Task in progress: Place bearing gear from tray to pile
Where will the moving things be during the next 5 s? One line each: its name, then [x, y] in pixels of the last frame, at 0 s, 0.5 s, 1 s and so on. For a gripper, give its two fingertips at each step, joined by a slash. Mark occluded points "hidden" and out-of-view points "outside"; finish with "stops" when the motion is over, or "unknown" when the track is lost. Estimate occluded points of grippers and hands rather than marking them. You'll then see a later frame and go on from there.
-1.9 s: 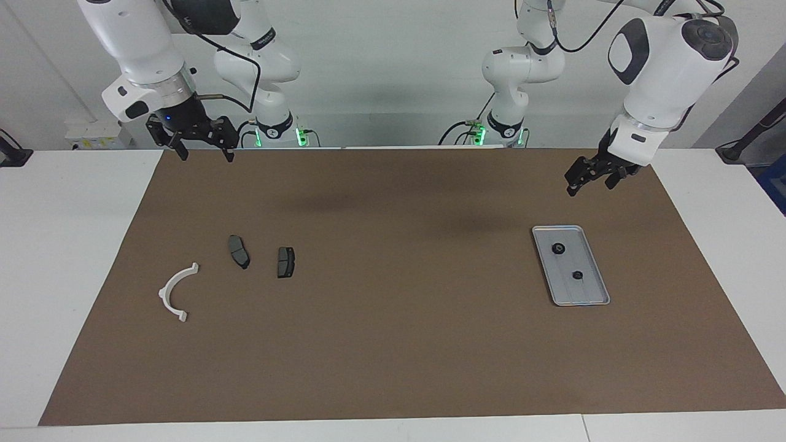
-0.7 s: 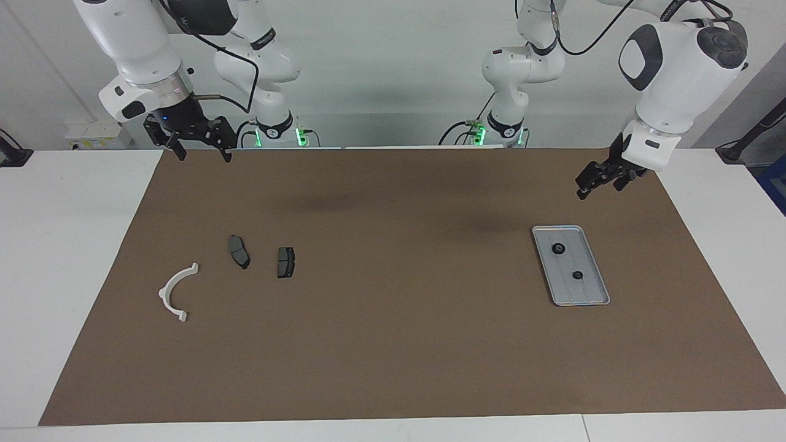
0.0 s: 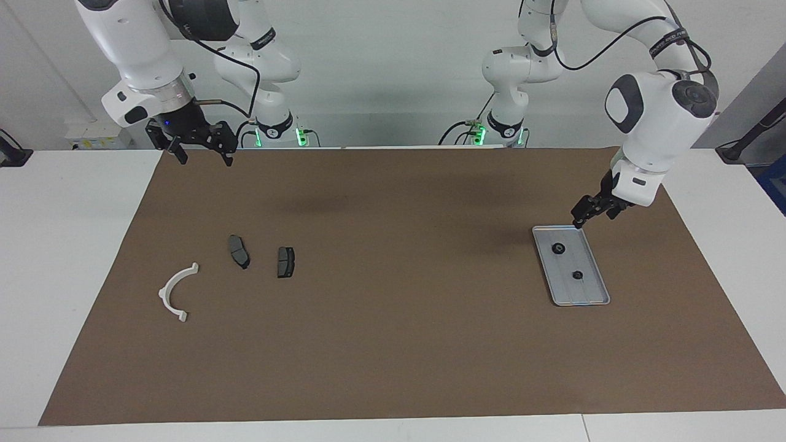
larger black bearing gear: [558, 248] [558, 248] [558, 248] [558, 248] [558, 248] [558, 248] [548, 247] [517, 245] [485, 242] [414, 246] [382, 256]
robot's left gripper: [579, 225]/[611, 216] [565, 239]/[594, 230] [556, 247]/[581, 240] [551, 250]/[571, 244] [551, 252]/[569, 247] [550, 252]/[567, 248] [553, 252]/[563, 250] [550, 252]/[561, 249] [486, 248]/[497, 243] [406, 243]/[417, 238] [379, 260]/[390, 255]

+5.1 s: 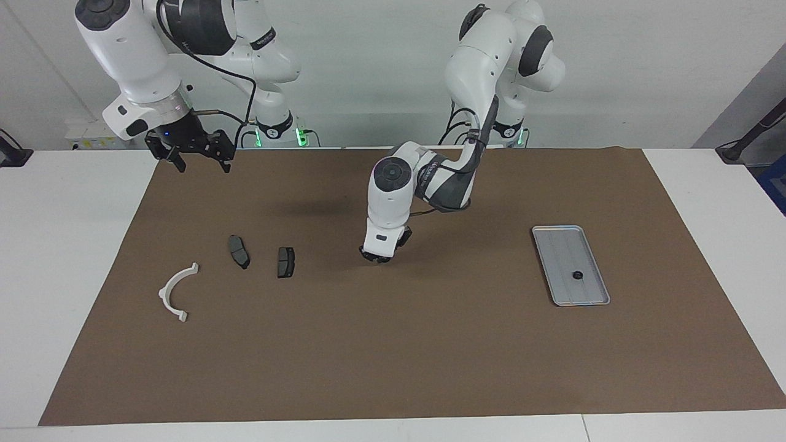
robot's left gripper: [378, 262]/[388, 256] [375, 262]/[385, 257] [374, 263]/[384, 258] [372, 265]/[392, 254] [403, 266]/[428, 249] [473, 268]/[500, 254] [545, 270]/[573, 261] [563, 270]/[585, 264] [579, 267]/[599, 263] [576, 271]/[596, 266] [573, 274]/[592, 270]
robot's right gripper: [185, 169]/[226, 170] [185, 169]/[226, 170] [184, 169]/[226, 170] [184, 170]/[225, 170] [181, 178]/[224, 178] [197, 223]/[239, 221] [268, 255]/[309, 254] [339, 248]/[376, 249] [368, 247]/[402, 249] stops

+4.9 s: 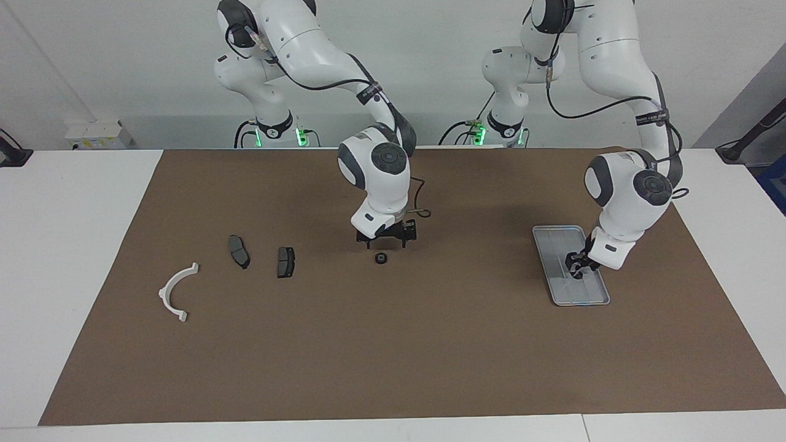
larger black bearing gear: [381, 258] [381, 258] [381, 258] [381, 258] [381, 258] [380, 258] [364, 260] [287, 279] [225, 291] [220, 294] [221, 299]
smaller black bearing gear: [577, 274] [577, 274] [577, 274] [577, 274] [577, 274] [574, 273] [520, 264] [450, 250] [385, 250] [375, 258] [376, 258]
robot's left gripper: [574, 274]/[592, 269] [572, 276]/[589, 272] [571, 277]/[587, 273] [571, 279]/[586, 274] [574, 278]/[582, 276] [575, 276]/[582, 274] [524, 268]/[531, 265] [449, 254]/[455, 250] [383, 252]/[390, 247] [374, 263]/[381, 258] [373, 263]/[379, 259]
robot's right gripper: [370, 247]/[402, 246] [361, 253]/[393, 251] [357, 258]/[389, 255] [359, 257]/[391, 255] [360, 257]/[392, 255] [370, 258]/[386, 256] [364, 258]/[376, 257] [280, 279]/[294, 276] [214, 292]/[228, 288] stops

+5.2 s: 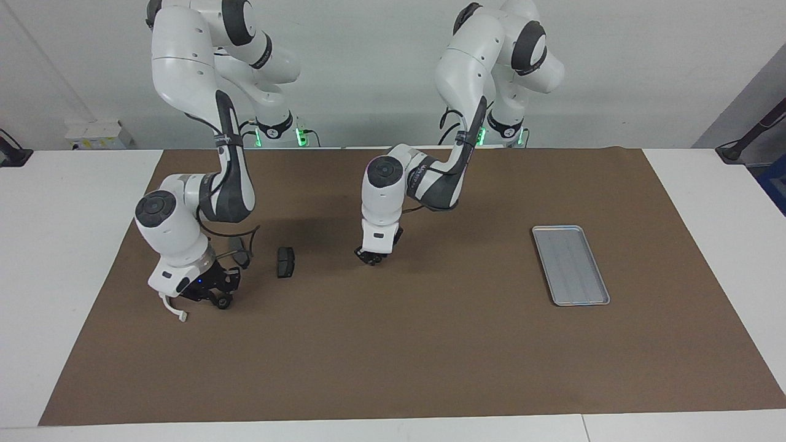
robot's left gripper: [371, 264]/[381, 257] [377, 266]/[402, 247] [459, 252]/[484, 230] [561, 203]/[590, 188] [582, 167]/[614, 157] [575, 170]/[609, 163] stops
robot's right gripper: [216, 302]/[229, 298] [217, 302]/[230, 298] [221, 292]/[252, 285] [295, 262]/[326, 260] [364, 231]/[393, 229] [367, 239]/[395, 236] [364, 250]/[391, 248] [354, 250]/[381, 248] [361, 247]/[388, 245] [362, 253]/[388, 251] [363, 255]/[389, 253]

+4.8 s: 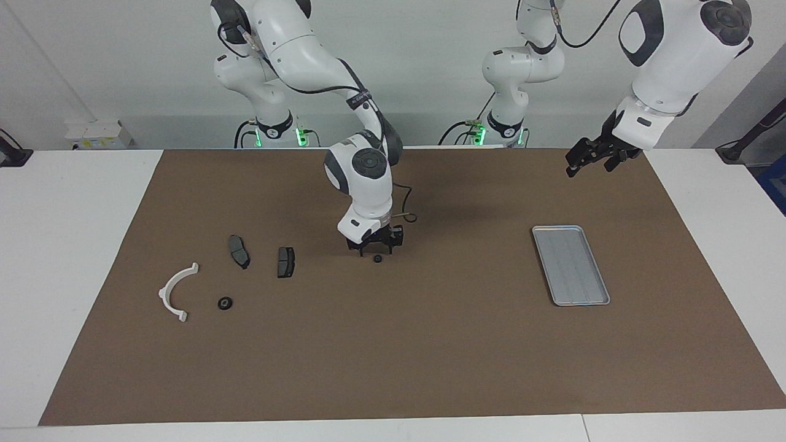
smaller black bearing gear: [377, 258] [377, 258] [377, 258] [377, 258] [359, 263] [315, 275] [271, 288] [247, 297] stops
robot's right gripper: [363, 255]/[389, 252] [363, 257]/[389, 255] [362, 260]/[389, 258] [367, 261]/[387, 259] [372, 262]/[380, 261] [317, 277]/[327, 275] [259, 291]/[269, 288] [243, 301]/[253, 298] [246, 299]/[255, 296] [243, 299]/[261, 293] [224, 291]/[260, 282]

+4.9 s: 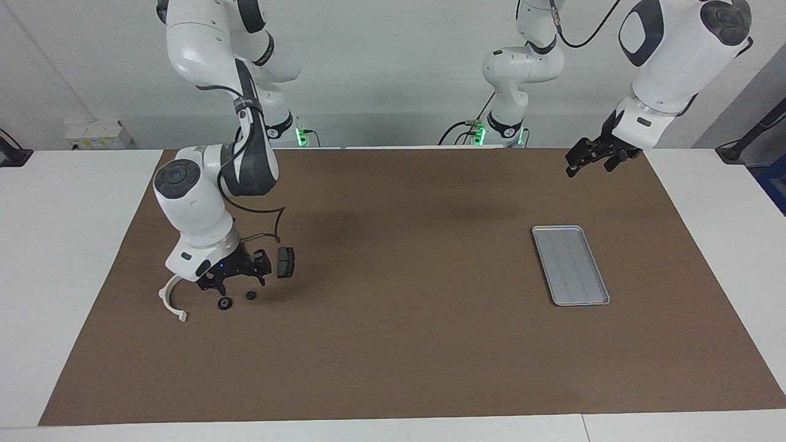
robot's right gripper: [225, 292]/[261, 283] [208, 266]/[247, 258] [185, 200]/[228, 194] [183, 185]/[225, 182] [174, 160]/[222, 156] [177, 155]/[223, 150] [176, 155]/[222, 151] [176, 159]/[223, 155] [168, 157]/[214, 154] stops

